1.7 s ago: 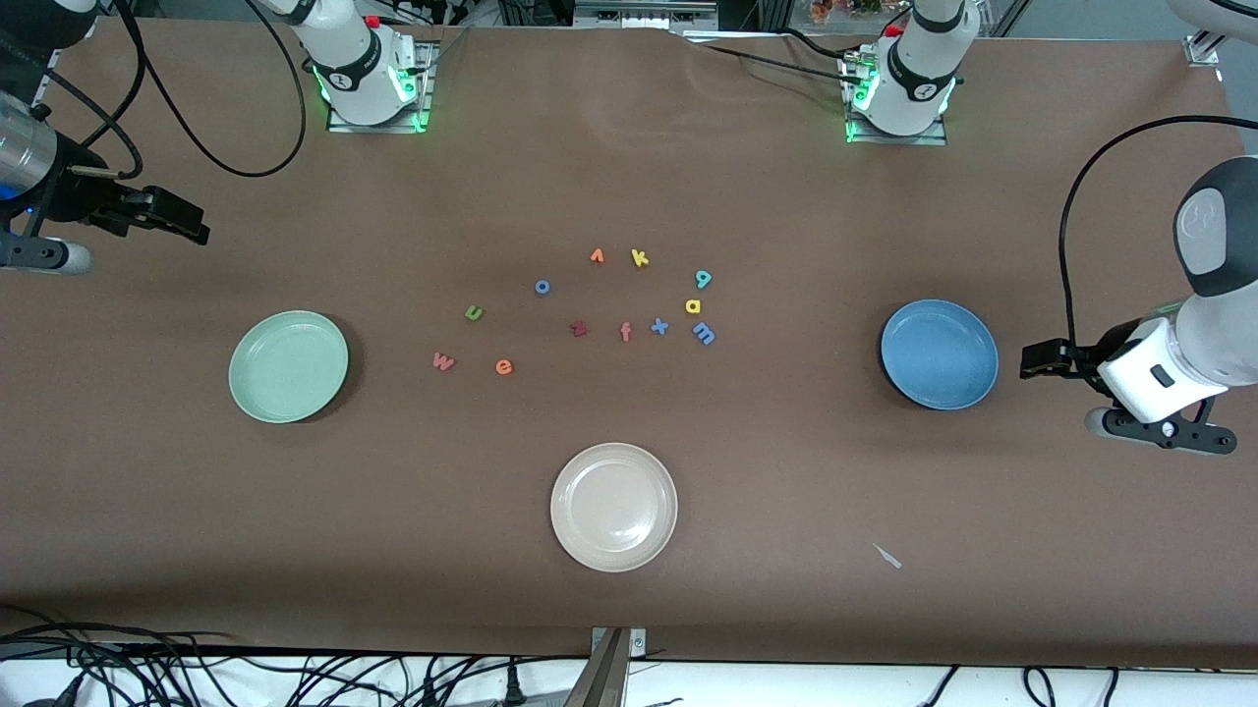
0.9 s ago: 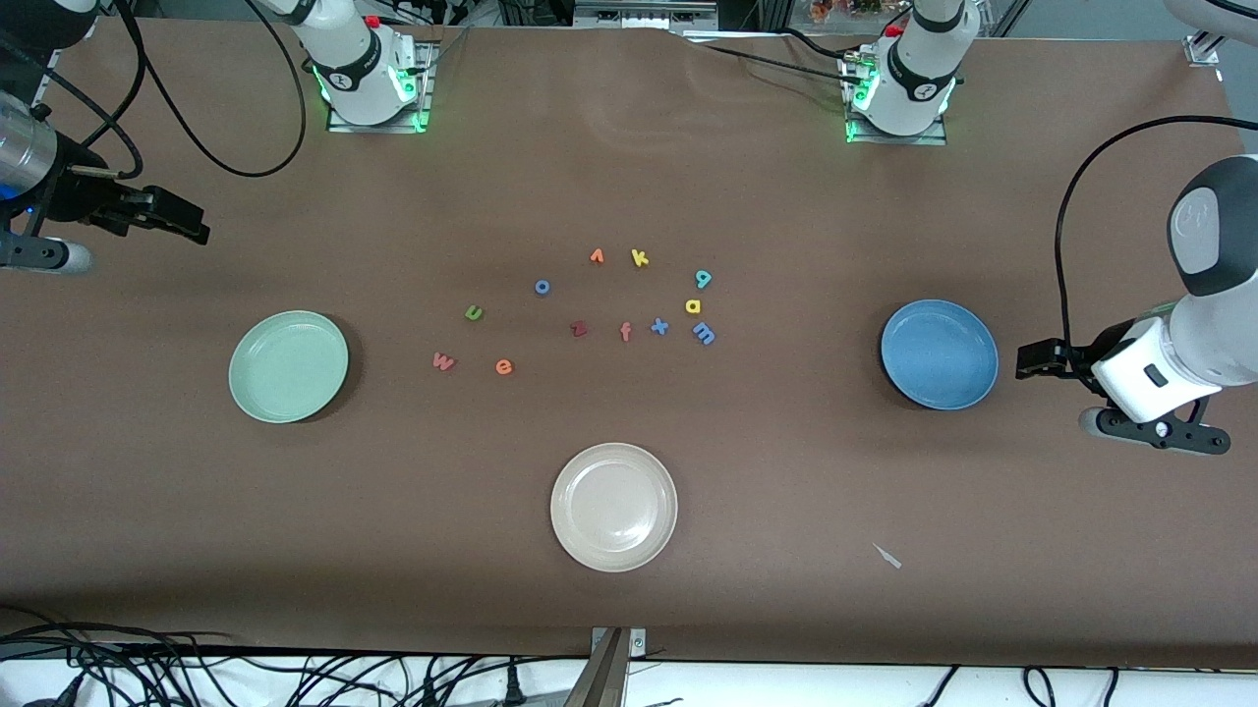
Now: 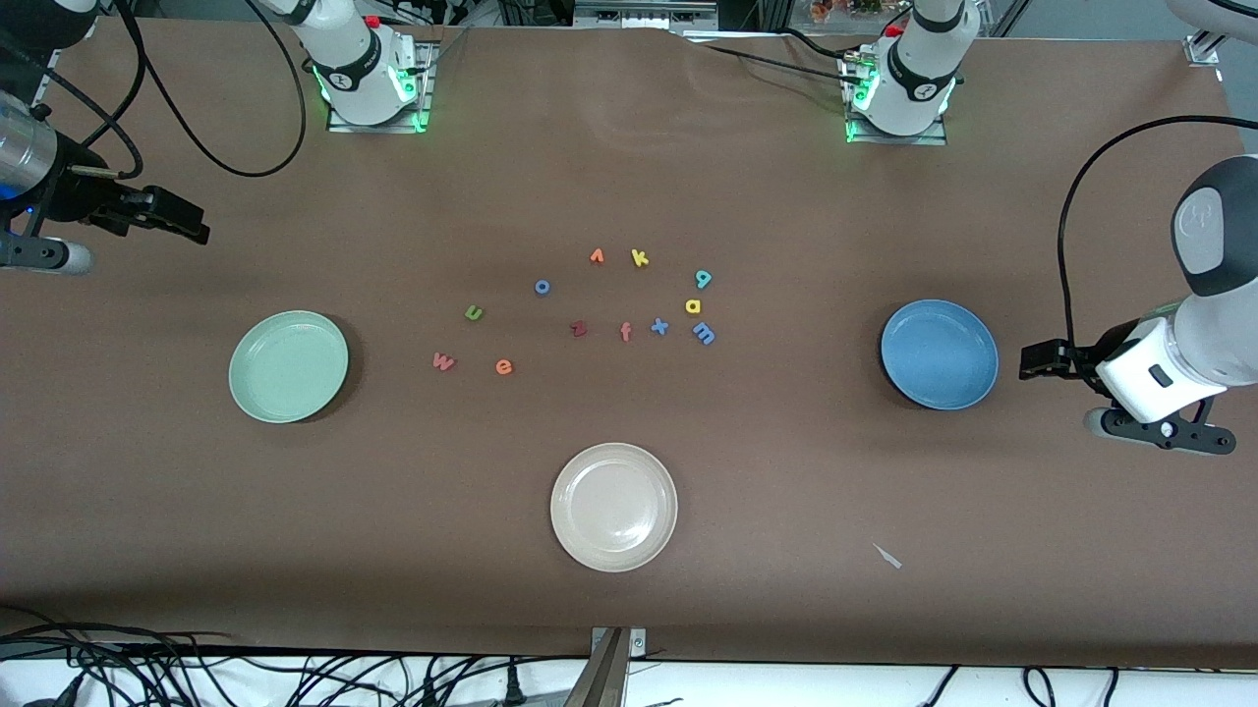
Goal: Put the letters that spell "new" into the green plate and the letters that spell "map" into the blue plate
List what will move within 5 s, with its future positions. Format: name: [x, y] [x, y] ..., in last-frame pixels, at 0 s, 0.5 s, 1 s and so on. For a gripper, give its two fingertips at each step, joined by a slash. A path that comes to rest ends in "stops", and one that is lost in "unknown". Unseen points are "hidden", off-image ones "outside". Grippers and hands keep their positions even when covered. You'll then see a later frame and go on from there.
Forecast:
robot's left gripper: [1024, 372]/[1094, 384] [1022, 371]/[1092, 384] [1011, 372]/[1080, 385] [900, 357]/[963, 363] [768, 330]/[822, 322] [703, 304]/[749, 288] [680, 274]/[722, 256] [680, 275]/[715, 259] [682, 275]/[712, 261] [686, 278]/[710, 268] [690, 277]/[701, 272]
robot's right gripper: [130, 229]/[203, 237] [130, 229]/[203, 237] [209, 272]/[280, 273] [325, 328]/[388, 329] [378, 344]/[435, 338] [396, 354]/[440, 324] [408, 377]/[439, 337] [417, 389]/[442, 349] [429, 389]/[445, 361] [440, 382]/[447, 369] [437, 378]/[444, 365]

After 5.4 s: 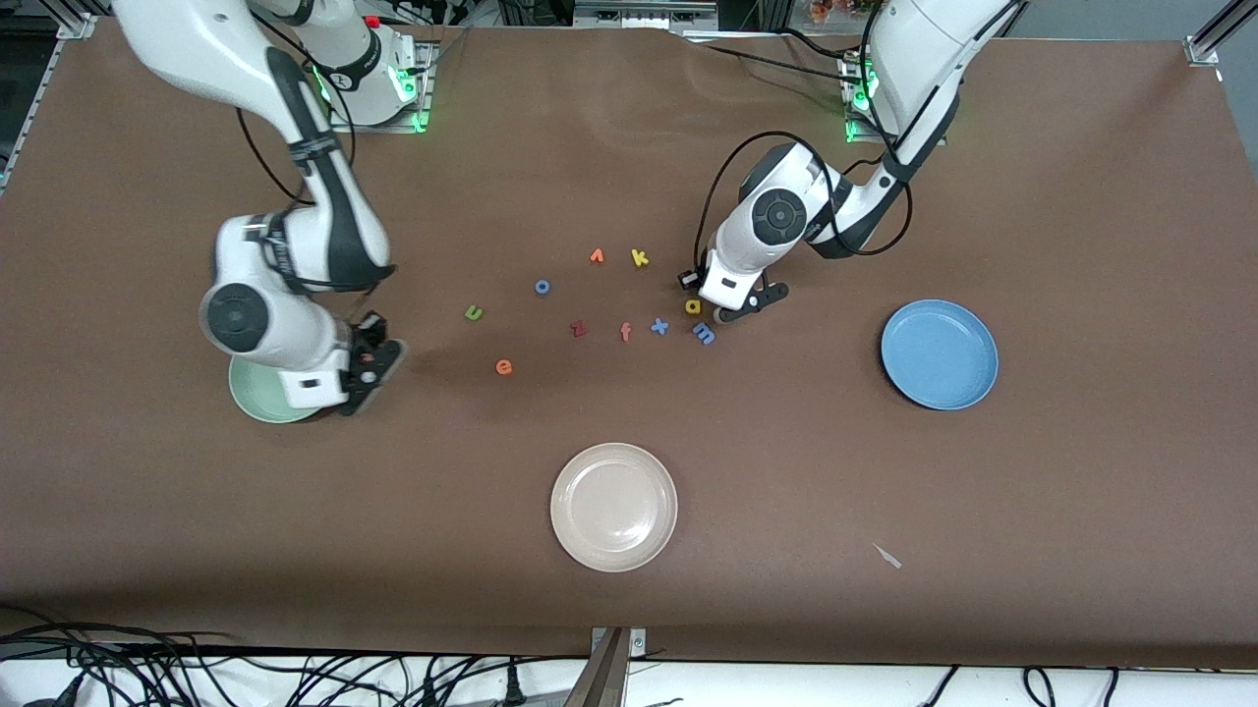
teal letter p: hidden [843, 336] hidden hidden hidden [936, 355] stops
robot's left gripper: [693, 283]/[704, 278] [774, 307]/[787, 303] [923, 336]/[937, 334] [931, 347]/[944, 346] [900, 358]/[945, 353] [763, 342]/[811, 323] [701, 342]/[738, 319] [687, 334]/[718, 311] [690, 337]/[719, 316] [691, 334]/[709, 321] [695, 332]/[706, 324]
robot's right gripper: [368, 366]/[378, 353] [293, 352]/[305, 342] [271, 362]/[311, 340] [339, 346]/[392, 348] [425, 322]/[471, 340] [454, 307]/[496, 323] [459, 309]/[491, 321] [470, 316]/[482, 320] [439, 323]/[452, 327] [344, 338]/[359, 339] [283, 344]/[309, 342]

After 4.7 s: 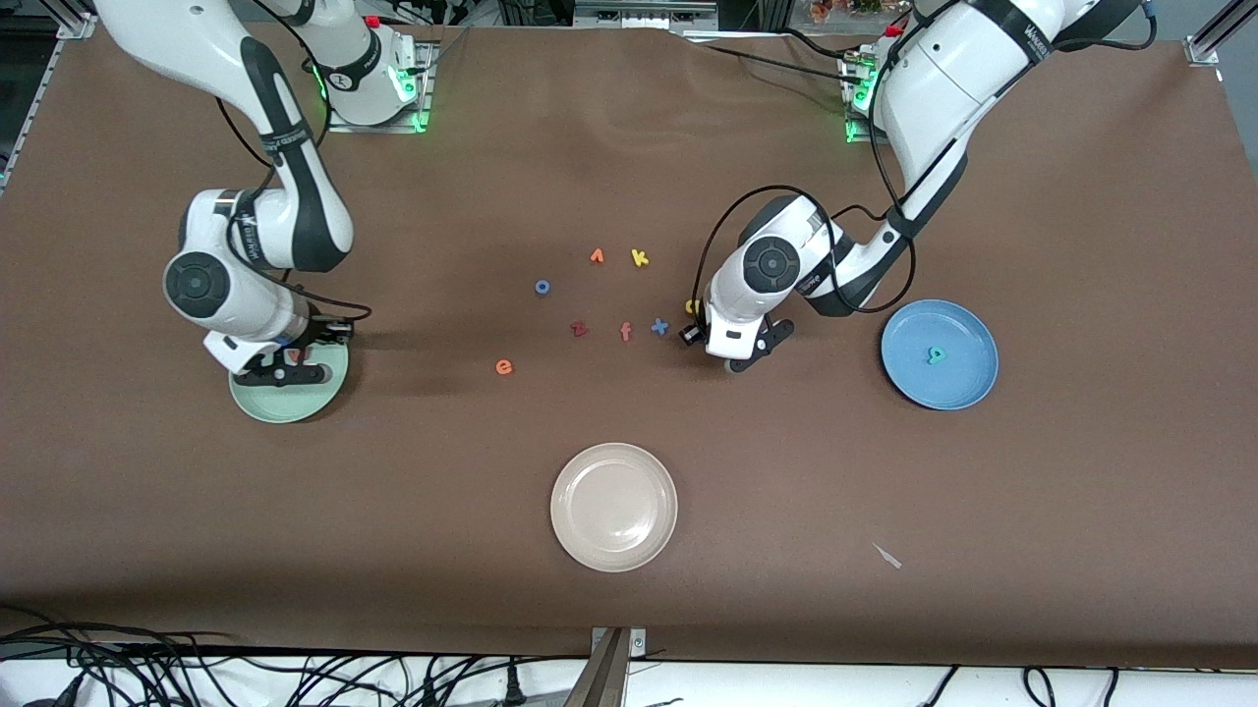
orange letter e: [503, 367] [503, 367] [503, 367] hidden hidden hidden hidden hidden hidden hidden [299, 367]
robot's left gripper: [693, 333]/[707, 323] [696, 333]/[707, 325] [774, 343]/[788, 336] [907, 346]/[922, 342] [907, 338]/[923, 335] [880, 346]/[930, 336] [741, 316]/[792, 303] [687, 302]/[731, 289] [675, 307]/[717, 294] [681, 310]/[706, 302] [685, 310]/[700, 305]
robot's right gripper: [320, 341]/[335, 340] [280, 347]/[318, 343] [353, 346]/[405, 351] [424, 353]/[474, 363] [469, 362]/[518, 371] [483, 365]/[520, 373] [496, 367]/[511, 370] [449, 367]/[465, 369] [343, 352]/[359, 356] [275, 359]/[292, 361] [254, 363]/[304, 362]

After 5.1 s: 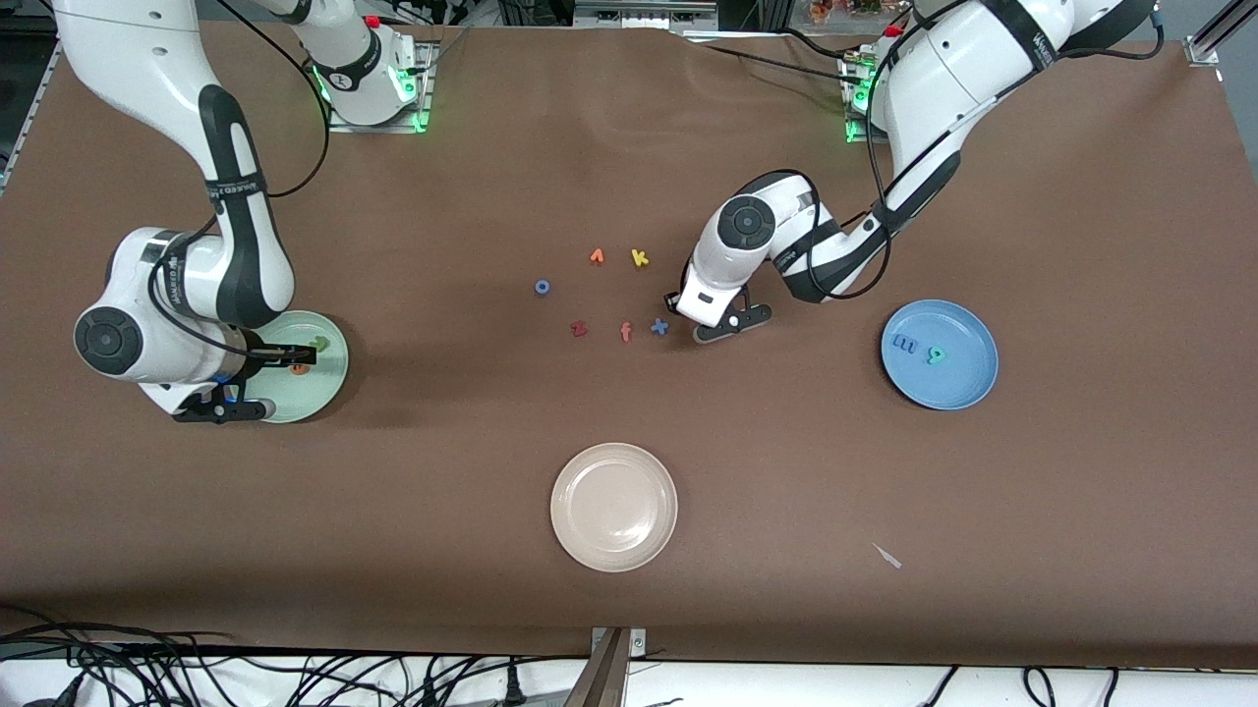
robot's left gripper: [685, 310]/[700, 305] [761, 351]/[776, 344] [914, 357]/[931, 353] [965, 349]/[982, 347] [954, 347]/[981, 344] [959, 366]/[1012, 362] [962, 368]/[1017, 364] [981, 385]/[1038, 380] [1003, 402]/[1066, 392] [1008, 409]/[1078, 396] [1037, 387]/[1106, 385]
robot's right gripper: [255, 359]/[309, 358] [258, 338]/[314, 334] [242, 307]/[305, 297] [146, 238]/[220, 229] [121, 233]/[197, 226] [117, 238]/[194, 231] stops

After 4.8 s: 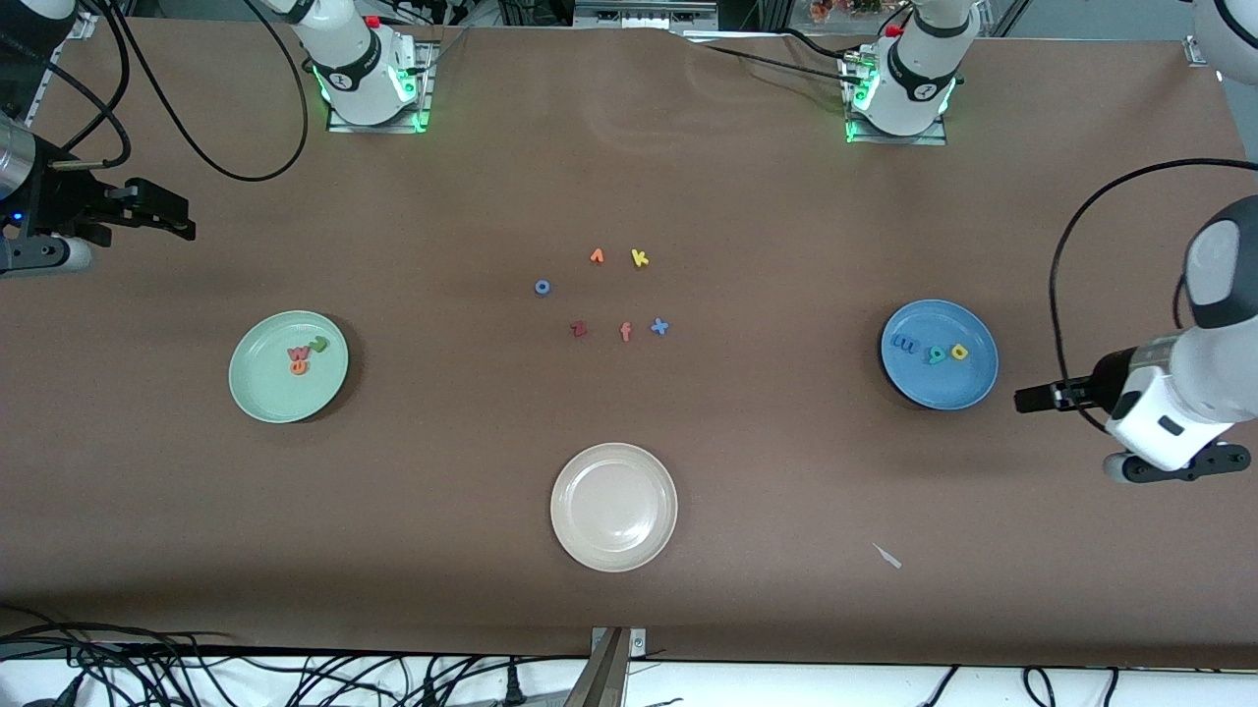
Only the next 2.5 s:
robot's left gripper: [1020, 401]/[1087, 393] [1029, 378]/[1099, 379] [1024, 377]/[1094, 378] stops

